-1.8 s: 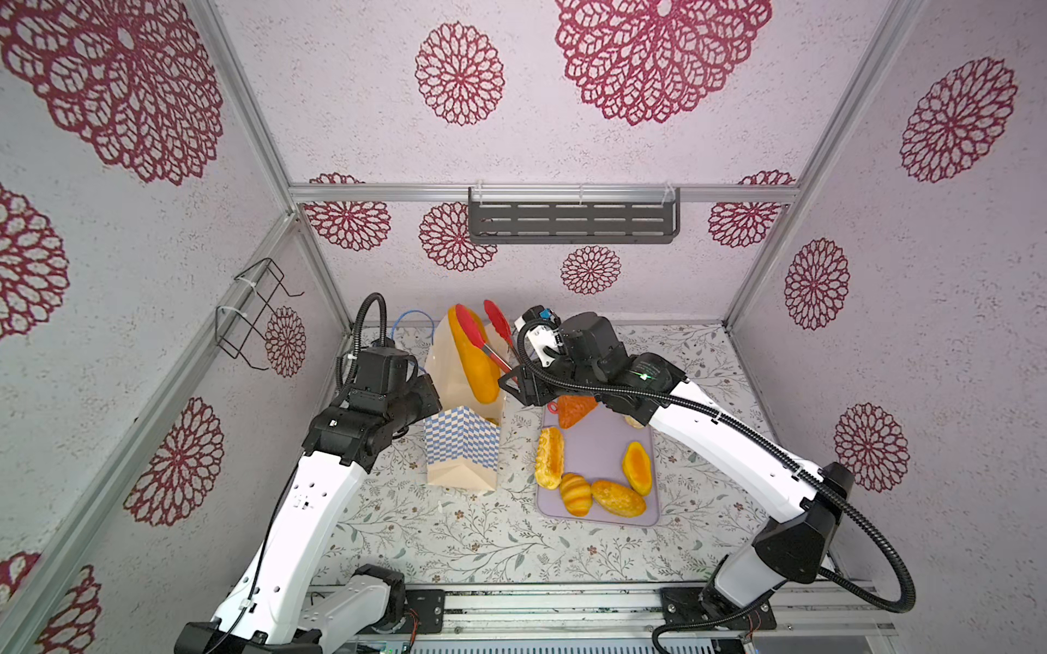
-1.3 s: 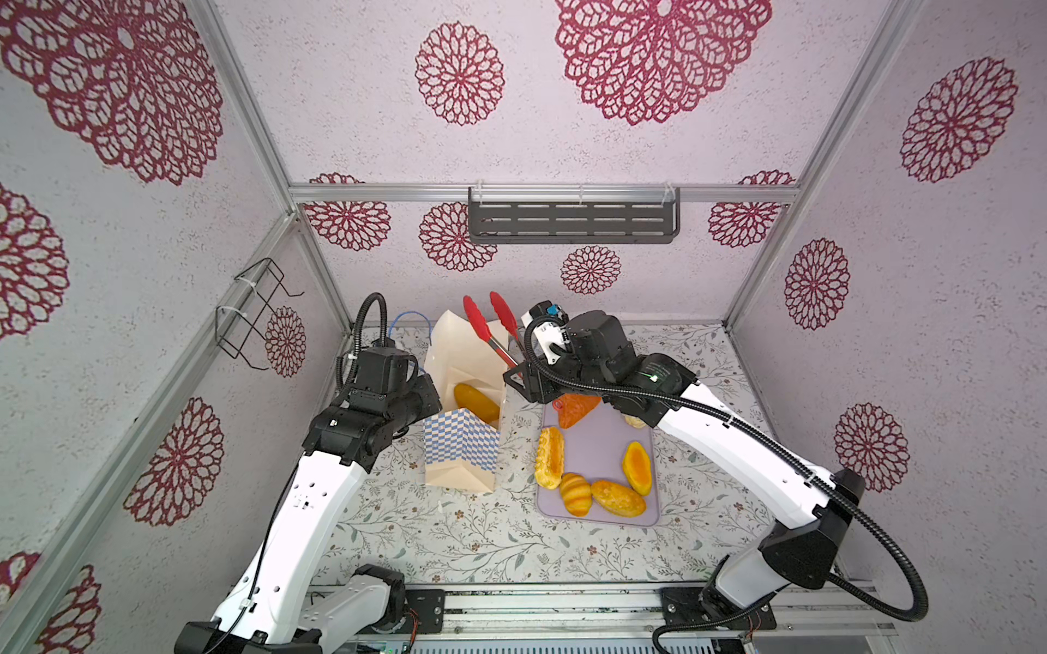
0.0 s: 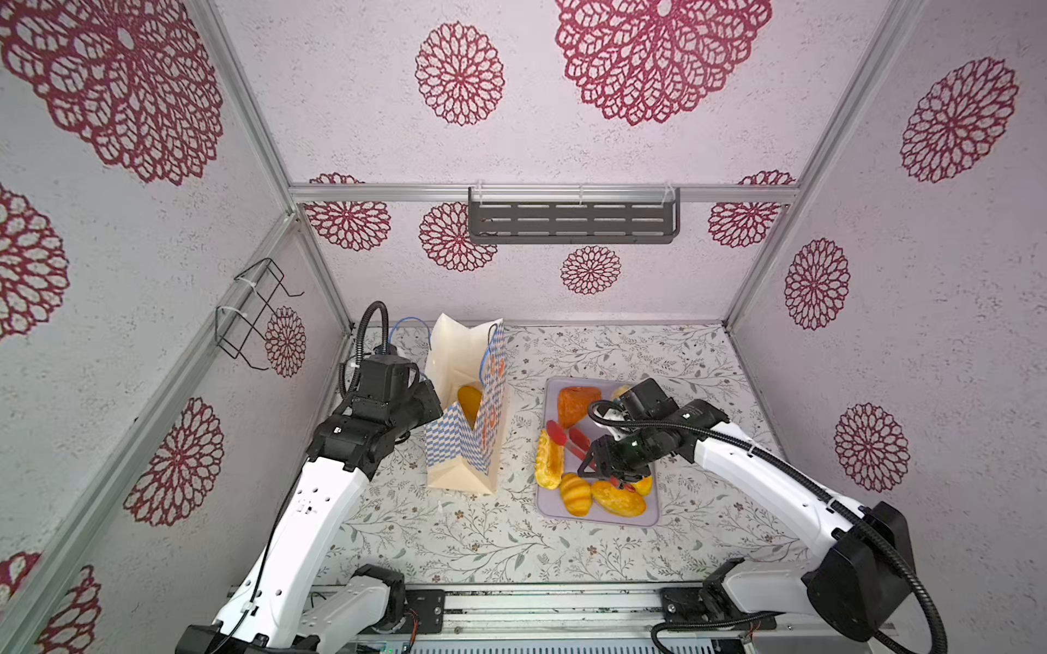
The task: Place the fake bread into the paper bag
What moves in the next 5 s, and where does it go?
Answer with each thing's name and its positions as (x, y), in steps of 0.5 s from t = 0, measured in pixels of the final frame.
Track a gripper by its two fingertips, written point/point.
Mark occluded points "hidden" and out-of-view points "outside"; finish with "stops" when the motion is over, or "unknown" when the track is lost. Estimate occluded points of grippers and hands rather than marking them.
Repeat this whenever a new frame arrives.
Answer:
red tongs: (591, 456) (589, 466) (581, 461) (576, 458) (574, 458) (578, 452) (587, 426) (593, 368) (566, 307) (541, 318) (523, 342)
ridged yellow bread stick: (550, 458) (550, 458) (550, 458) (550, 458) (550, 458) (551, 452) (555, 416) (558, 346) (532, 275) (505, 293) (484, 334)
robot's right gripper: (580, 474)/(598, 477) (577, 482)/(598, 485) (573, 478)/(595, 481) (569, 476)/(591, 479) (569, 477)/(589, 480) (572, 476)/(588, 478) (584, 450)/(597, 452) (584, 389)/(597, 391) (561, 320)/(572, 322) (511, 333)/(521, 334) (521, 372)/(534, 370)

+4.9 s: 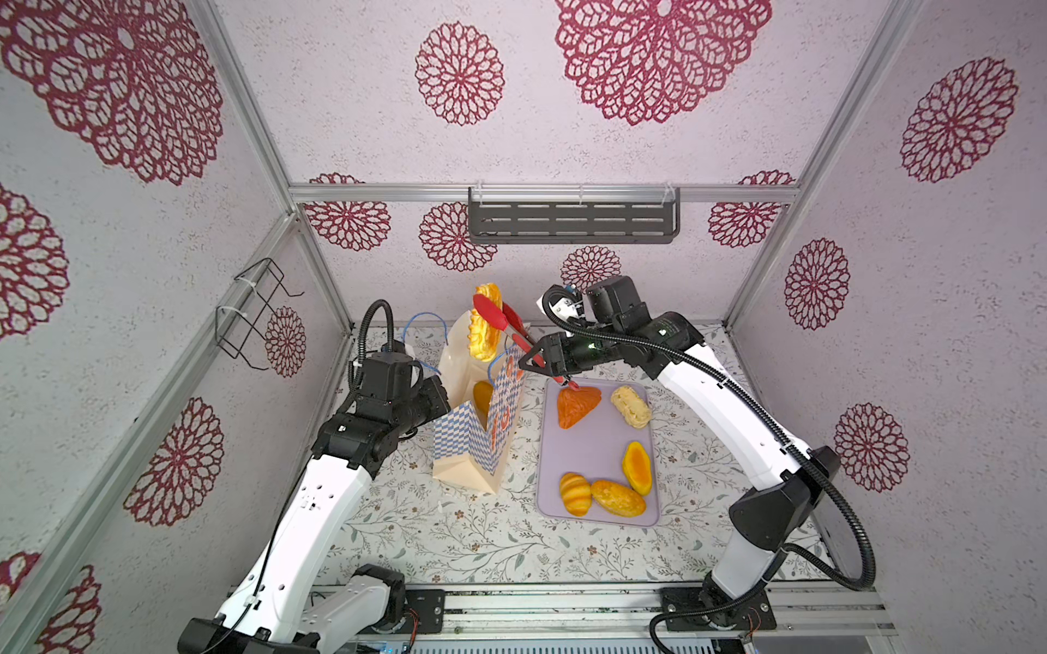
red tongs: (523, 340) (523, 348) (551, 344) (637, 366) (639, 423) (626, 422) (611, 420) (604, 418) (597, 415) (599, 412) (611, 401)
ridged yellow bread stick: (486, 322) (476, 379) (481, 367) stops
triangular orange pastry: (576, 405) (576, 405) (576, 405) (576, 405) (576, 405) (576, 405) (576, 405) (575, 405) (568, 402) (566, 396) (573, 377)
robot's left gripper: (444, 392)/(445, 392) (445, 393)/(446, 392) (446, 392)/(447, 391) (456, 386)/(457, 385) (437, 387)/(463, 374) (402, 392)/(445, 373) (393, 402)/(437, 383) (395, 408)/(439, 388) (395, 409)/(439, 389) (398, 409)/(441, 390) (403, 401)/(444, 382)
robot's right gripper: (520, 364)/(533, 364) (519, 376)/(536, 374) (539, 362)/(556, 361) (621, 386)/(639, 391) (624, 437)/(642, 444) (612, 435)/(628, 443) (597, 436)/(613, 444) (588, 433)/(604, 442) (585, 428)/(598, 435) (591, 431)/(599, 435) (605, 424)/(613, 427)

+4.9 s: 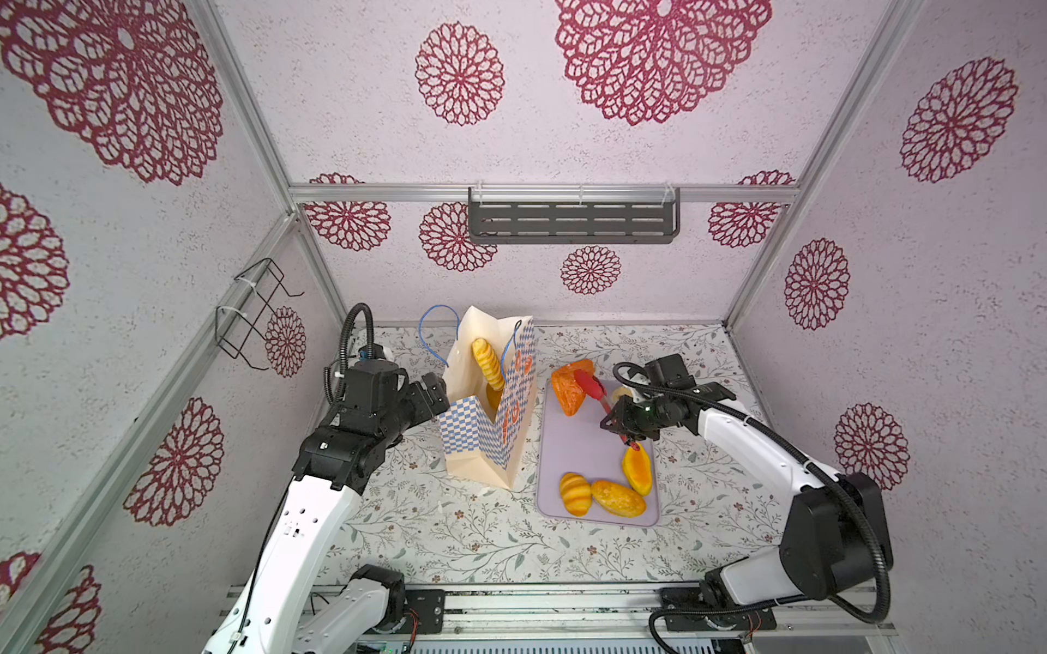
red tongs: (609, 407) (600, 372) (551, 326) (535, 329) (544, 347) (549, 347) (561, 336) (632, 339) (678, 401) (671, 410) (657, 408)
triangular orange pastry: (571, 386) (560, 340) (504, 290) (483, 298) (490, 322) (496, 326) hidden hidden hidden hidden hidden
robot's left gripper: (401, 402)/(443, 383) (413, 397)/(448, 381) (419, 393)/(447, 380) (428, 388)/(442, 381) (434, 385)/(438, 383) (428, 387)/(446, 379) (423, 388)/(451, 376) (395, 377)/(441, 359) (434, 355)/(487, 349) (390, 375)/(439, 359) (390, 395)/(431, 373)
robot's right gripper: (602, 425)/(610, 428) (612, 376)/(620, 378) (554, 324)/(562, 326) (534, 351)/(541, 351) (544, 368)/(553, 367) (543, 369)/(557, 367) (545, 357)/(559, 355) (616, 347)/(631, 350) (662, 420)/(678, 429) (654, 420)/(670, 430) (641, 417)/(658, 426)

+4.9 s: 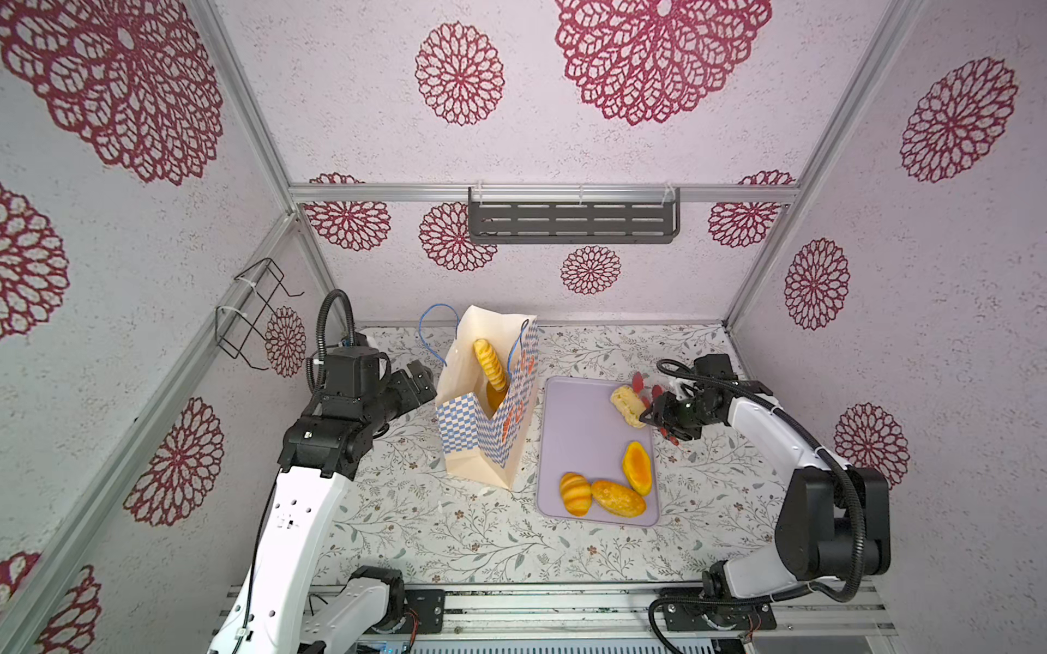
red tongs: (659, 407) (648, 409) (637, 412) (643, 407) (647, 412) (647, 415) (641, 417) (634, 417) (632, 415) (632, 405) (633, 395)
pale speckled bread roll: (630, 405) (622, 407) (615, 408) (623, 405) (624, 405) (622, 405) (623, 405) (618, 404) (611, 399) (607, 385) (603, 370)
robot's left gripper: (389, 394)/(430, 373) (394, 399)/(433, 377) (395, 399)/(433, 377) (398, 398)/(435, 375) (401, 397)/(437, 375) (402, 397)/(438, 375) (403, 396)/(438, 374) (403, 394)/(439, 372) (403, 393)/(439, 371) (409, 394)/(445, 372) (418, 388)/(457, 368)
robot's right gripper: (641, 419)/(658, 428) (633, 422)/(650, 430) (619, 428)/(637, 435) (627, 418)/(646, 425) (633, 425)/(654, 432) (632, 430)/(654, 438) (626, 435)/(648, 442) (623, 432)/(643, 438) (623, 433)/(637, 437) (625, 427)/(633, 431) (626, 425)/(633, 428)

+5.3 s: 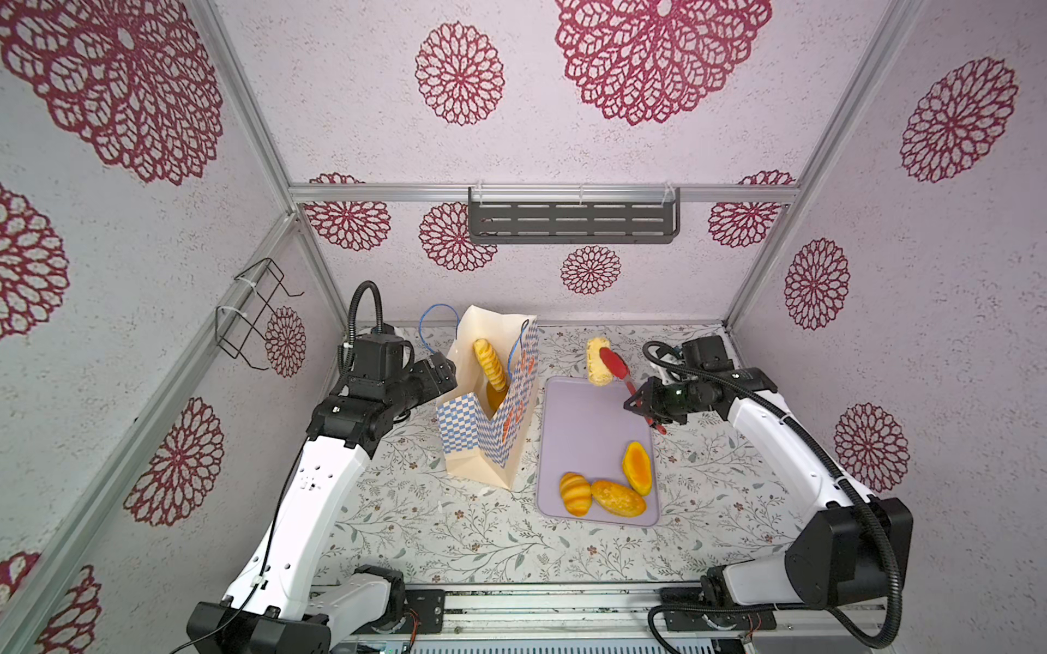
red tongs: (633, 389) (604, 328) (557, 315) (549, 337) (553, 345) (578, 336) (627, 358) (653, 419) (661, 462) (658, 483) (653, 484)
pale speckled bread roll: (600, 361) (567, 290) (513, 282) (502, 310) (500, 351) (488, 397) (479, 402) stops
robot's left gripper: (415, 386)/(454, 366) (421, 384)/(452, 371) (428, 381)/(447, 374) (434, 380)/(444, 375) (436, 379)/(442, 376) (431, 381)/(448, 374) (414, 381)/(455, 365) stops
robot's right gripper: (625, 406)/(633, 409) (602, 333)/(609, 336) (541, 335)/(548, 337) (546, 358)/(552, 360) (547, 366)/(560, 367) (548, 355)/(561, 357) (619, 364)/(632, 370) (642, 442)/(662, 450) (651, 486)/(673, 495) (641, 500)/(666, 508) (639, 500)/(663, 507)

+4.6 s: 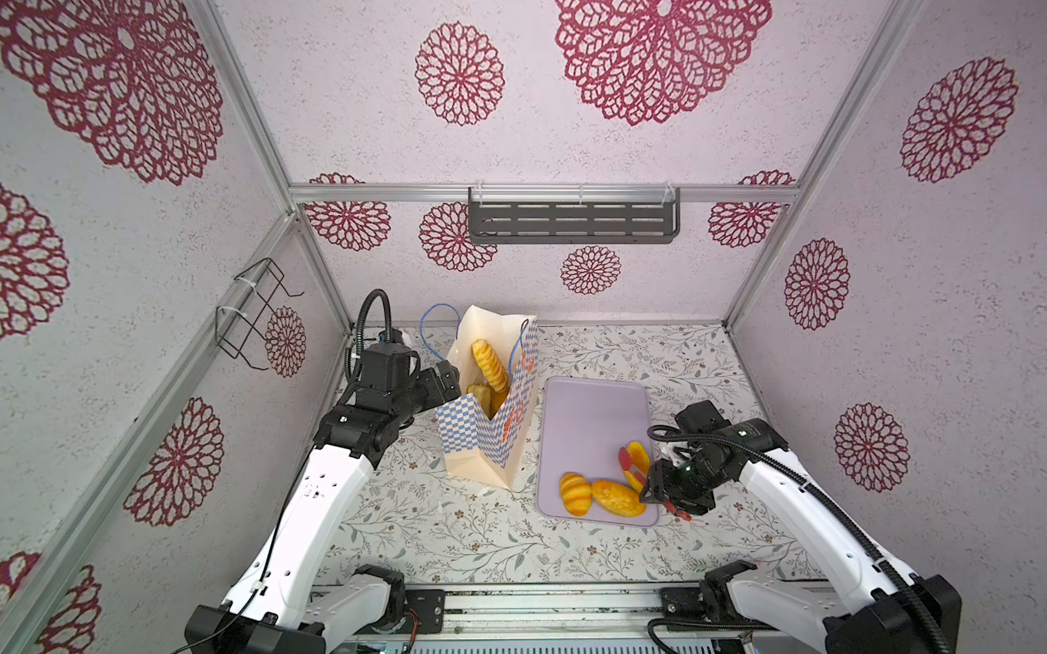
red tongs: (656, 484) (653, 484) (650, 479) (649, 449) (626, 375) (589, 321) (555, 318) (543, 334) (546, 343) (561, 337) (612, 384)
oval yellow-orange bread: (638, 468) (640, 468) (634, 462) (629, 425) (608, 345) (565, 289) (522, 288) (505, 309) (507, 324) (499, 381) (483, 402)
robot's left gripper: (416, 387)/(458, 372) (418, 387)/(459, 372) (418, 387)/(459, 372) (415, 387)/(456, 372) (419, 384)/(453, 370) (428, 385)/(449, 377) (432, 383)/(448, 376) (436, 380)/(446, 376) (436, 380)/(446, 376) (435, 380)/(447, 376) (423, 380)/(454, 368)
robot's right gripper: (641, 500)/(666, 508) (639, 502)/(663, 508) (642, 500)/(660, 504) (642, 473)/(657, 477) (619, 388)/(630, 392) (579, 333)/(588, 337) (543, 336)/(551, 339) (538, 355)/(546, 357) (540, 364)/(552, 366) (542, 359)/(556, 361) (613, 378)/(627, 383)

